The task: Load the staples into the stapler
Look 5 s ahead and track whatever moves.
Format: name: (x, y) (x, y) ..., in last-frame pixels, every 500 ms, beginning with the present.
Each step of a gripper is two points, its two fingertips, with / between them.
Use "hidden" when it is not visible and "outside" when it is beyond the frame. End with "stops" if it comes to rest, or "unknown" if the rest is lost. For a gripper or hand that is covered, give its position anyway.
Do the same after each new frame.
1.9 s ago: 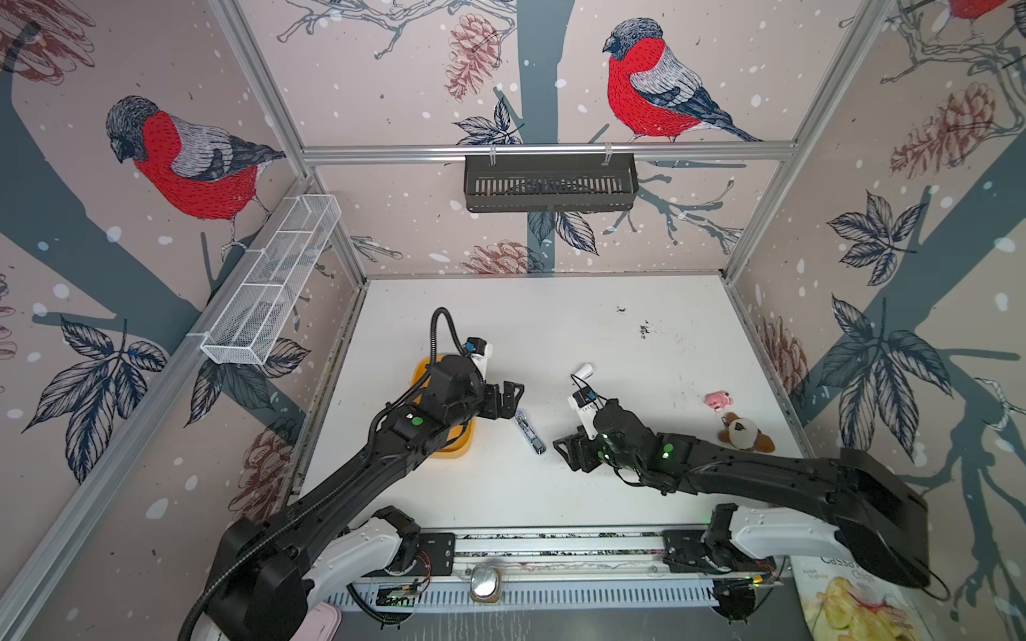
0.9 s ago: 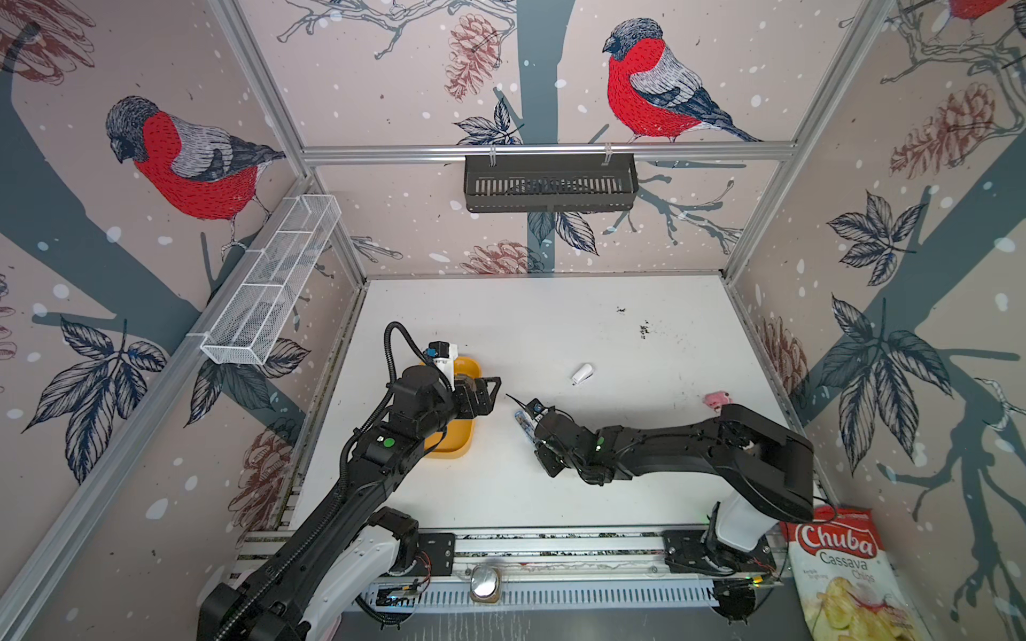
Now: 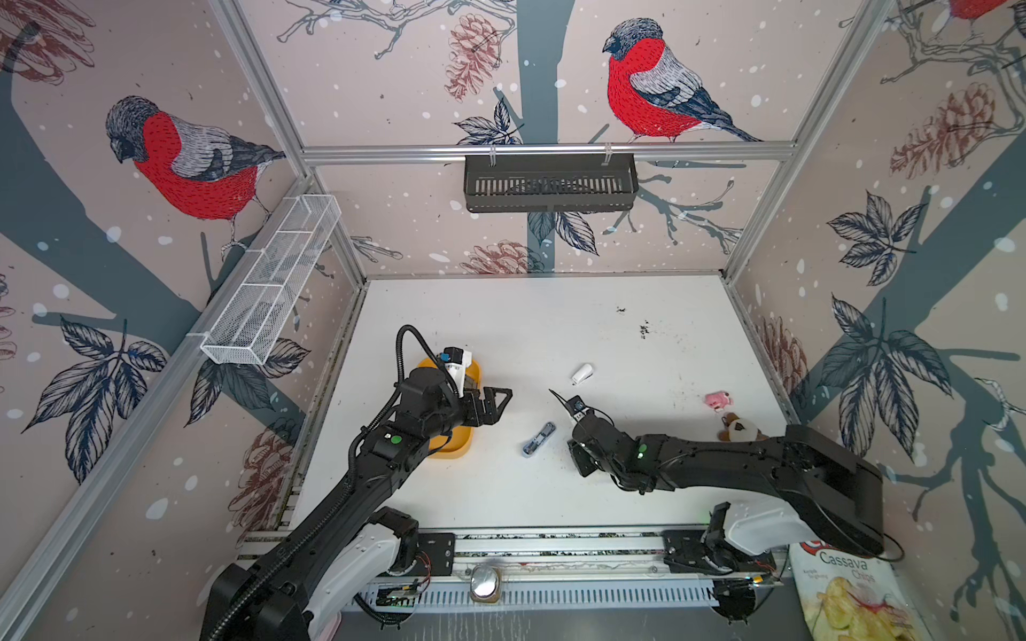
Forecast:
robot's left gripper: (480, 393)/(511, 393) (505, 424)/(537, 432) (508, 456)/(539, 461) (515, 464)/(544, 463) (518, 465)/(546, 462) (528, 459)/(553, 455) (517, 457)/(543, 450) (520, 464)/(545, 455) (525, 450)/(549, 443) (520, 447)/(547, 441) (504, 456)/(534, 450)
robot's right gripper: (567, 442)/(578, 435) (569, 419)/(577, 415) (559, 411)/(563, 409) (549, 414)/(552, 412) (544, 416)/(547, 414) stops

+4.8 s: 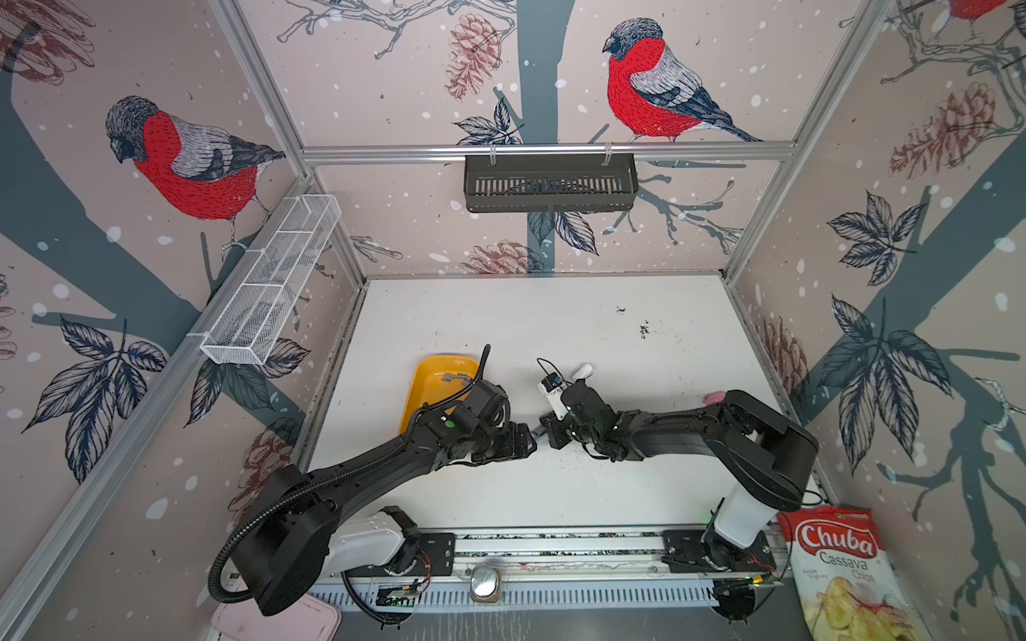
robot's left gripper: (506, 452)/(536, 447) (509, 456)/(538, 451) (518, 450)/(544, 445) (524, 443)/(547, 440) (531, 437)/(548, 436) (535, 431)/(547, 431) (538, 431)/(552, 433) (537, 419)/(556, 435) (540, 418)/(554, 438) (548, 421)/(557, 435) (551, 425)/(557, 433)
robot's right gripper: (540, 418)/(540, 418) (540, 418)/(540, 418) (540, 418)/(540, 418) (541, 418)/(541, 418) (541, 419)/(541, 419) (545, 420)/(546, 419) (558, 417)/(561, 416) (570, 413)/(573, 412) (580, 411)/(584, 409) (587, 415)/(590, 413) (589, 414)/(592, 413)

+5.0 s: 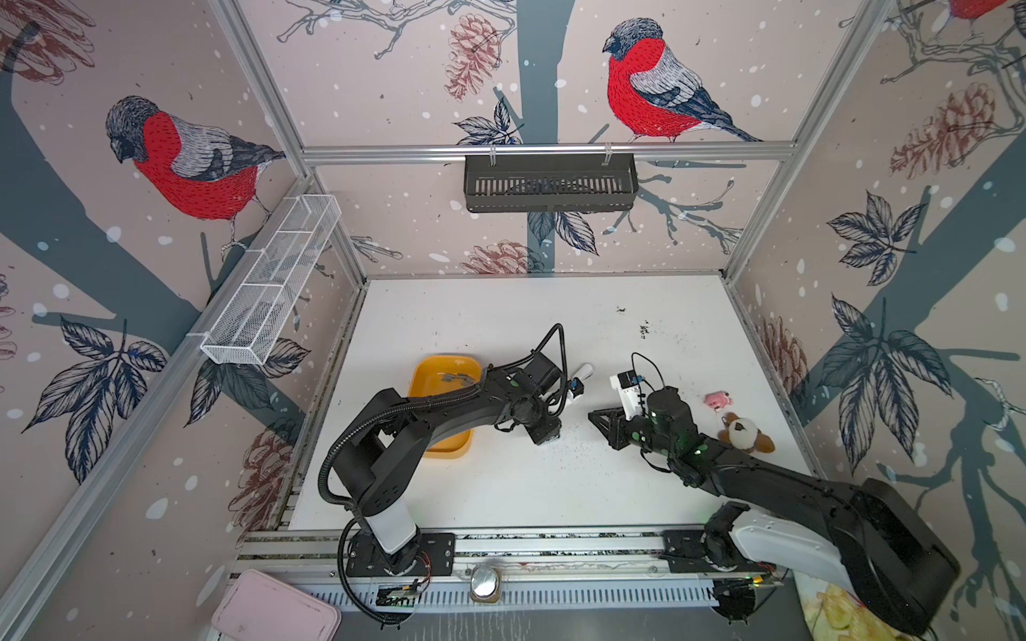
light blue stapler: hidden (542, 433) (542, 433) (538, 421) (543, 408) (550, 404) stops
robot's left gripper: (551, 425)/(557, 433) (547, 423)/(553, 431) (548, 423)/(554, 431) (541, 410)/(548, 418) (551, 395)/(557, 402) (553, 391)/(566, 403) (525, 368)/(556, 387) (453, 356)/(491, 359) (416, 364)/(456, 360) (391, 380)/(427, 363) (402, 395)/(435, 376)
robot's right gripper: (589, 414)/(592, 413) (592, 420)/(599, 418) (595, 423)/(602, 421) (591, 424)/(610, 417) (596, 417)/(621, 408) (601, 415)/(628, 408) (603, 408)/(631, 401) (625, 379)/(659, 379) (647, 366)/(683, 372) (641, 366)/(676, 370) (639, 368)/(673, 370)

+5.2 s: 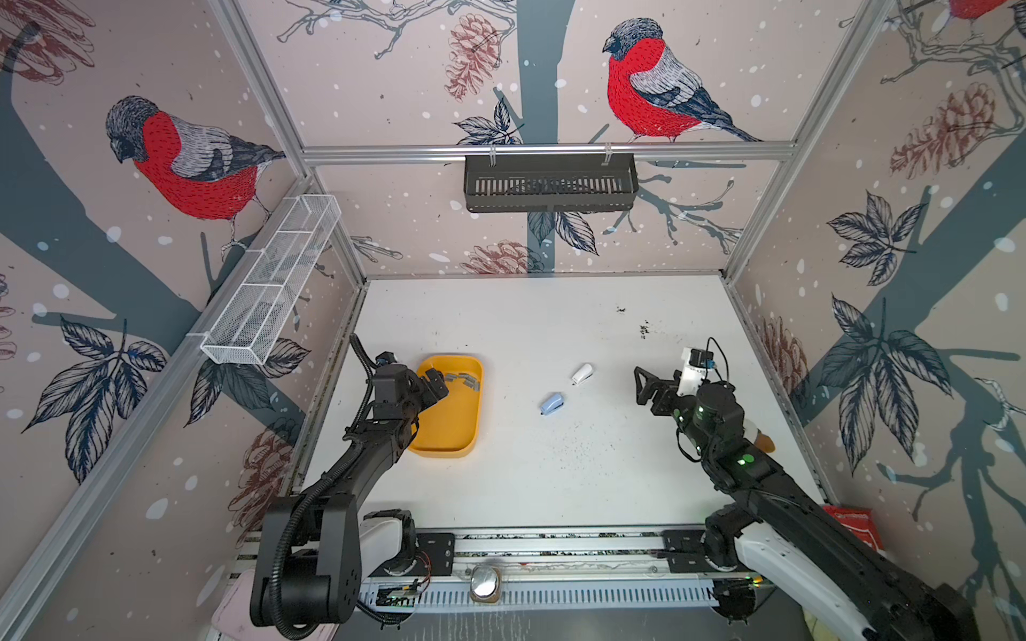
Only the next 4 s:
yellow tray: (446, 405) (464, 403) (481, 401) stops
grey staple strips: (462, 380) (477, 376) (494, 375) stops
robot's left gripper: (409, 393)/(441, 375) (437, 393)/(465, 376) (451, 386)/(477, 370) (401, 366)/(434, 349) (392, 374)/(429, 363) (403, 367)/(440, 365) stops
robot's right gripper: (638, 369)/(672, 372) (636, 370)/(670, 372) (637, 367)/(672, 370) (647, 360)/(684, 365) (685, 352)/(723, 363) (682, 353)/(720, 361) (673, 353)/(710, 355) stops

